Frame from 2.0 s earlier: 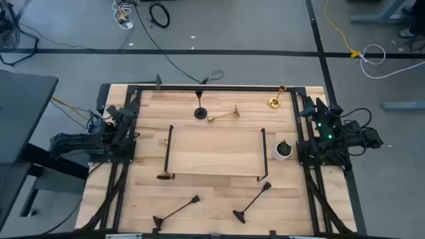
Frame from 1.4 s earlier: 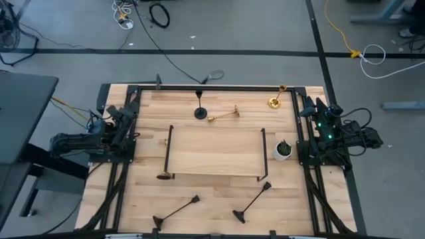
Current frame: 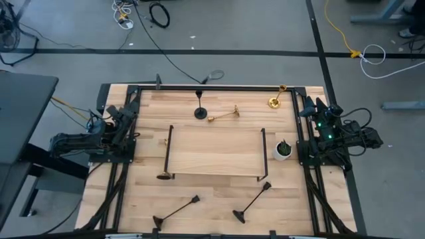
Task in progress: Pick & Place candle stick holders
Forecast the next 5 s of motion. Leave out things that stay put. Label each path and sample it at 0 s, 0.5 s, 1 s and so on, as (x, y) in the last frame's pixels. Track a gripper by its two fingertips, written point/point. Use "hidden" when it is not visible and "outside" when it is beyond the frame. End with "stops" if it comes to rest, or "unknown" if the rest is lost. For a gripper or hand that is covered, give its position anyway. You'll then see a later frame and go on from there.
robot's left gripper: (140, 96)/(140, 96) (143, 97)/(144, 98) (152, 105)/(153, 107) (153, 106)/(154, 108) (154, 107)/(156, 109) stops
robot's right gripper: (308, 95)/(317, 97) (309, 92)/(316, 91) (296, 97)/(309, 96) (288, 100)/(300, 98) (285, 102)/(297, 98) (287, 99)/(299, 97) (280, 98)/(291, 96) (275, 100)/(286, 98) (273, 96)/(284, 94) stops

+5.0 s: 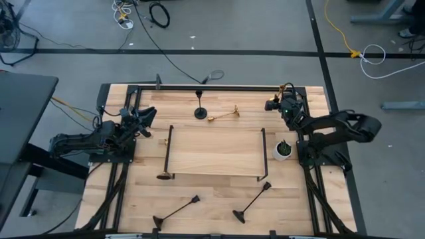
gold candlestick holder: (277, 98) (277, 98) (273, 97) (274, 96) (274, 96) (273, 96) (271, 94) (270, 93) (267, 91) (258, 105) (252, 123)
robot's right gripper: (276, 94)/(281, 94) (277, 94)/(279, 94) (276, 95)/(276, 95) (267, 98)/(273, 97) (270, 91)/(280, 92) (270, 88)/(278, 89) (268, 90)/(268, 90) (266, 87)/(266, 87) (264, 83)/(264, 83) (252, 98)/(252, 98) (245, 125)/(245, 125)

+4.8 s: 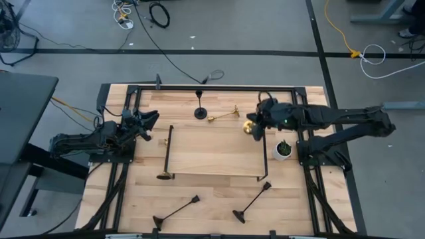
gold candlestick holder: (253, 120) (250, 126) (247, 132) stops
robot's right gripper: (246, 117)/(246, 117) (240, 130)/(240, 130) (238, 131)/(238, 131) (240, 131)/(240, 131) (242, 130)/(242, 130) (240, 131)/(242, 129) (241, 133)/(246, 127) (245, 136)/(250, 127) (254, 146)/(257, 137) (262, 165)/(263, 157) (264, 190)/(264, 181)

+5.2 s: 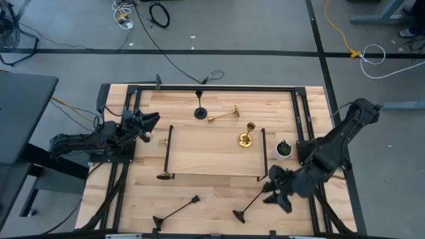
gold candlestick holder: (246, 135) (246, 135) (246, 135) (246, 135) (246, 135) (245, 135) (233, 141) stops
black candlestick holder: (252, 202) (252, 202) (252, 202) (252, 202) (252, 202) (255, 205) (261, 208) (264, 207) (265, 202) (264, 199) (260, 199)
wooden shelf with black frame: (216, 152) (216, 152) (216, 152) (216, 152) (216, 152) (215, 152) (201, 151) stops
gold candlestick holder: (165, 161) (165, 161) (165, 161) (165, 161) (165, 161) (164, 160) (149, 147) (148, 143) (149, 143) (152, 143) hidden
robot's left gripper: (160, 114)/(161, 116) (161, 117)/(161, 119) (162, 120)/(162, 122) (159, 117)/(159, 120) (159, 117)/(159, 120) (159, 117)/(159, 120) (159, 117)/(159, 120) (159, 117)/(159, 120) (159, 117)/(159, 120) (160, 120)/(159, 123) (162, 135)/(160, 138)
robot's right gripper: (262, 203)/(262, 194) (257, 220)/(260, 212) (252, 209)/(258, 205) (250, 205)/(259, 205) (247, 199)/(255, 199) (249, 199)/(256, 198) (257, 204)/(258, 204) (262, 202)/(263, 202) (262, 196)/(262, 196) (260, 192)/(260, 192) (252, 192)/(252, 192)

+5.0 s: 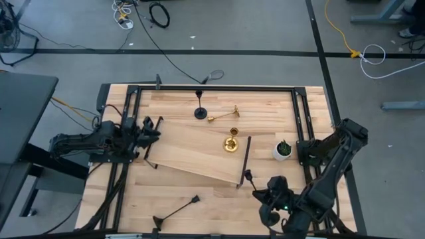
gold candlestick holder: (232, 141) (232, 141) (233, 141) (235, 141) (240, 142) stops
black candlestick holder: (260, 199) (256, 200) (254, 199) (252, 195) (250, 195) (243, 189) (232, 180) (221, 171) stops
wooden shelf with black frame: (200, 151) (201, 151) (201, 151) (203, 153) (207, 154) stops
robot's left gripper: (162, 135)/(160, 138) (163, 147)/(161, 151) (162, 149)/(160, 153) (164, 153)/(162, 157) (172, 158)/(170, 162) (192, 169)/(190, 173) (196, 168)/(194, 173) (212, 170)/(210, 175) (226, 174)/(224, 180) (227, 175)/(224, 181) (226, 161)/(223, 171)
robot's right gripper: (252, 192)/(252, 192) (246, 194)/(246, 194) (245, 192)/(245, 192) (243, 189)/(243, 189) (242, 189)/(242, 189) (236, 186)/(236, 186) (221, 176)/(221, 175) (211, 165)/(211, 165) (210, 164)/(210, 164) (210, 165)/(210, 165) (211, 171)/(211, 171)

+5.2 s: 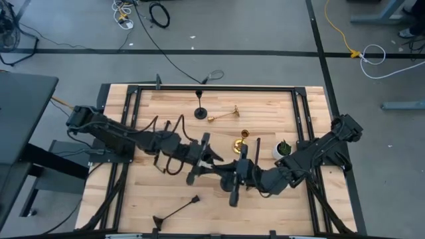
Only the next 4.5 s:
black candlestick holder: (220, 172) (219, 171) (218, 170) (218, 169) (216, 159) (203, 140) (186, 122) (179, 123) stops
robot's left gripper: (225, 159)/(222, 169) (226, 170)/(221, 180) (227, 169)/(222, 179) (227, 173)/(227, 173) (224, 169)/(224, 169) (206, 139)/(206, 139) (190, 122)/(190, 122) (182, 126)/(182, 126) stops
robot's right gripper: (211, 170)/(211, 169) (211, 167)/(211, 166) (210, 165)/(210, 164) (210, 165)/(210, 163) (217, 170)/(218, 167) (237, 175)/(238, 172) (255, 161)/(257, 159) (257, 156)/(259, 154) (255, 150)/(256, 148) (254, 149)/(256, 147)

